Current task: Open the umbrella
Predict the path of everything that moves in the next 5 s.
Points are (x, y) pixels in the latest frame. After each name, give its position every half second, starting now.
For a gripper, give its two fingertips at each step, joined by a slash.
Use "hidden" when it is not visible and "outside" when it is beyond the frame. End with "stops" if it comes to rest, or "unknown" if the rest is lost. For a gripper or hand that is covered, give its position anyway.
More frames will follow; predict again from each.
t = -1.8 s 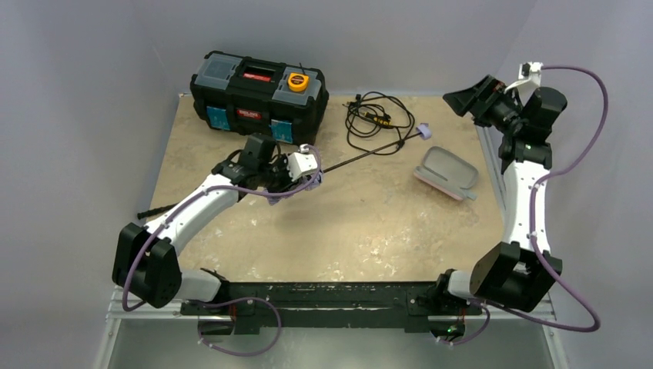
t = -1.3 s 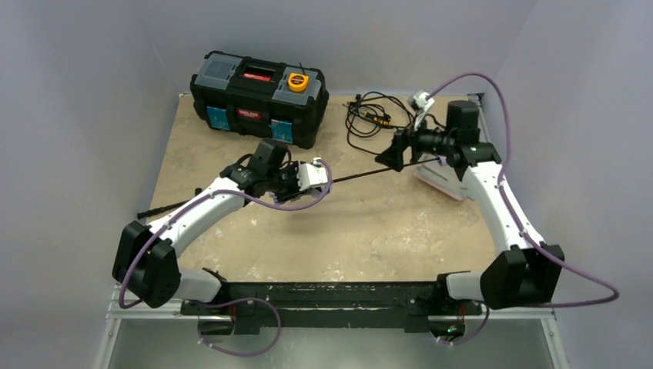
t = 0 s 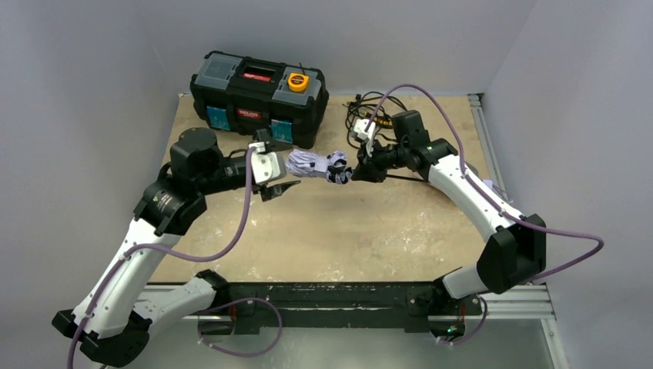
lavender umbrella with black lining: (384, 173) (384, 180) (384, 183) (384, 184) (378, 182) (364, 177) (350, 172) (372, 145) (376, 142) (355, 173) (358, 183)
robot's left gripper: (294, 151)/(301, 179) (313, 169)/(312, 185) (316, 172)/(314, 185) (317, 179)/(317, 184) (319, 166)/(319, 166) (310, 144)/(313, 149) (249, 106)/(276, 121) (245, 119)/(272, 133) (246, 119)/(273, 134) (261, 121)/(282, 147) (315, 144)/(316, 180)
robot's right gripper: (351, 177)/(351, 177) (348, 186)/(349, 186) (347, 190)/(347, 190) (347, 190)/(347, 190) (347, 190)/(347, 189) (347, 182)/(347, 182) (359, 167)/(359, 167) (370, 167)/(370, 167) (389, 147)/(389, 146) (389, 144)/(389, 143) (354, 167)/(355, 166)

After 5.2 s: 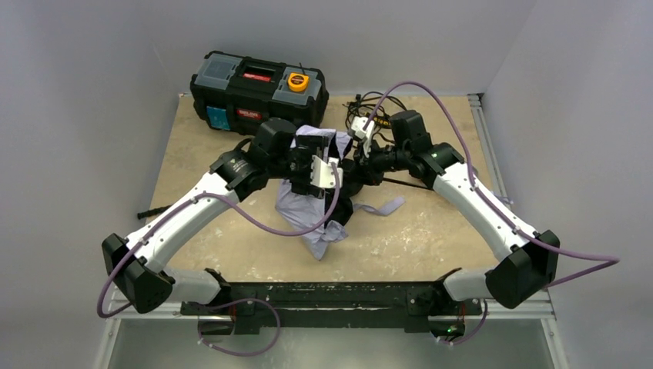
lavender umbrella with black lining: (359, 190) (354, 193) (336, 204) (343, 155) (342, 154) (347, 162) (360, 178) (369, 189) (367, 192) (358, 198) (346, 194)
robot's left gripper: (324, 150)/(322, 181) (322, 169)/(322, 170) (308, 170)/(308, 171) (311, 140)/(312, 141) (318, 138)/(319, 139) (315, 148)/(316, 150) (268, 143)/(285, 174) (317, 200)/(310, 231) (311, 214)/(305, 227) (265, 208)/(265, 208) (255, 181)/(256, 206)
robot's right gripper: (347, 177)/(347, 177) (346, 179)/(346, 178) (333, 136)/(345, 107) (350, 144)/(368, 125) (351, 83)/(373, 73) (344, 79)/(344, 79) (334, 133)/(335, 133) (321, 159)/(321, 159) (326, 159)/(326, 159) (340, 158)/(340, 158) (335, 153)/(335, 153)

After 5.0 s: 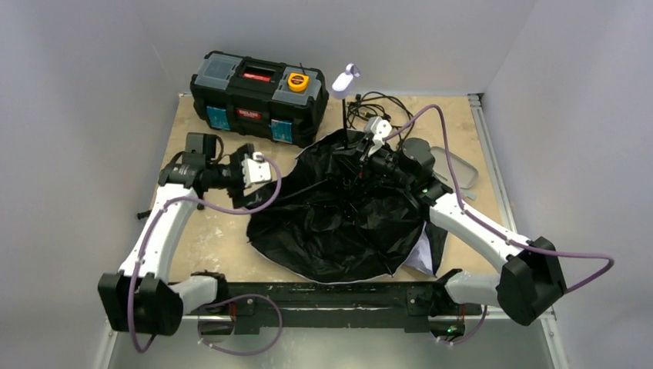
lavender umbrella with black lining: (345, 194) (329, 189) (328, 191) (326, 189) (326, 182) (322, 174) (318, 166) (312, 167) (312, 172) (310, 175) (292, 170)
robot's left gripper: (258, 168)/(263, 198) (314, 150)/(319, 181) (339, 171)/(339, 181) (338, 177)/(338, 182) (334, 175)/(334, 181) (331, 166)/(332, 177) (314, 157)/(319, 186) (324, 139)/(328, 161) (332, 150)/(333, 156) (329, 158)/(330, 163) (323, 159)/(323, 164)
robot's right gripper: (334, 153)/(334, 152) (327, 143)/(327, 143) (327, 145)/(327, 145) (327, 141)/(327, 141) (328, 131)/(328, 131) (330, 120)/(330, 120) (331, 108)/(331, 107) (330, 120)/(330, 119) (328, 121)/(328, 121) (322, 122)/(322, 122) (321, 116)/(321, 116)

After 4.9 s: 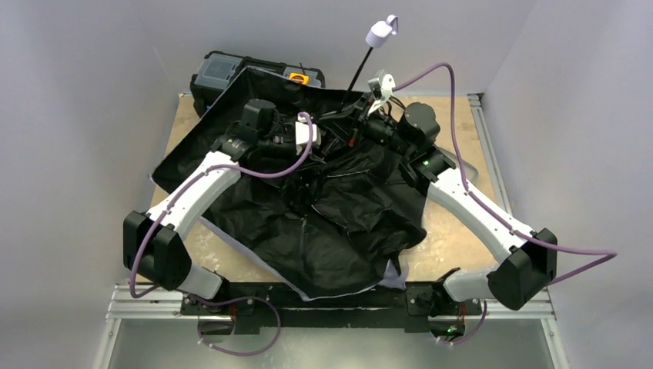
lavender umbrella with black lining: (294, 171) (283, 162) (281, 157) (283, 154) (283, 154) (280, 161) (280, 167) (273, 157) (234, 122) (212, 104) (218, 93)
robot's left gripper: (324, 159)/(324, 163) (316, 161)/(316, 165) (314, 163)/(314, 167) (313, 164)/(313, 168) (313, 163)/(313, 168) (312, 171)/(312, 174) (315, 175)/(316, 177) (315, 170)/(316, 172) (287, 110)/(287, 112) (265, 92)/(266, 94) (268, 76)/(268, 78)
robot's right gripper: (321, 117)/(321, 117) (322, 108)/(322, 108) (323, 109)/(323, 109) (324, 111)/(324, 111) (324, 110)/(324, 110) (325, 120)/(328, 117) (333, 149)/(348, 122) (338, 160)/(354, 131) (366, 145)/(391, 123) (383, 97)/(409, 86) (338, 131)/(346, 111)

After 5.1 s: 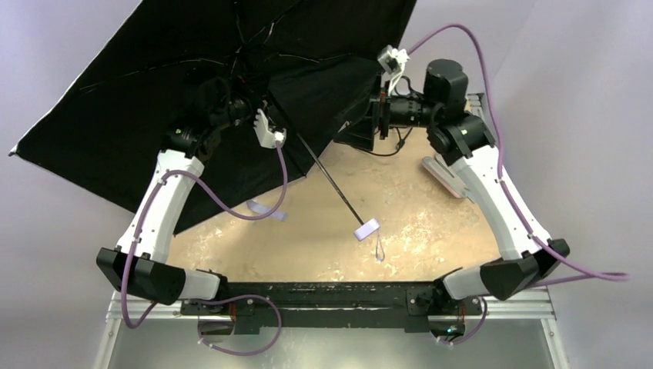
lavender umbrella with black lining: (219, 92) (219, 90) (222, 81) (226, 72) (231, 61) (215, 58) (191, 59) (173, 60) (164, 66) (156, 69) (170, 60)
robot's left gripper: (269, 76)/(268, 78) (266, 65)/(266, 66) (256, 35)/(256, 37) (258, 40)/(258, 42) (269, 22)/(269, 23) (255, 21)/(254, 23) (211, 12)/(210, 14) outside outside/(216, 5) outside/(178, 5) (203, 27)/(200, 39)
robot's right gripper: (334, 137)/(341, 118) (320, 175)/(325, 162) (332, 187)/(333, 182) (341, 189)/(341, 189) (340, 176)/(340, 176) (334, 172)/(335, 172) (311, 163)/(311, 163) (315, 157)/(315, 156) (313, 155)/(313, 154) (300, 154)/(300, 153) (294, 143)/(294, 142)

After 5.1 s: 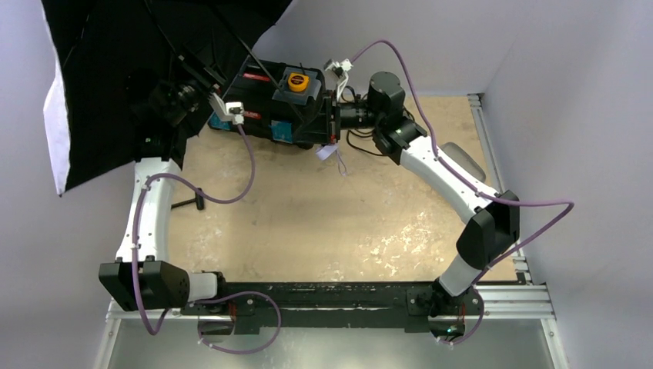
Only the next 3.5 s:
lavender umbrella with black lining: (173, 57) (221, 35) (327, 18) (448, 30) (445, 84) (419, 133) stops
robot's left gripper: (209, 29)/(206, 41) (202, 38)/(208, 56) (217, 60)/(230, 87) (234, 73)/(244, 101) (236, 79)/(244, 106) (231, 83)/(243, 113) (188, 86)/(221, 106) (194, 180)/(224, 187)
robot's right gripper: (292, 138)/(293, 137) (313, 114)/(314, 113) (360, 104)/(361, 104) (412, 126)/(412, 126) (395, 161)/(410, 164) (388, 169)/(415, 160) (396, 185)/(426, 166) (410, 176)/(442, 170)

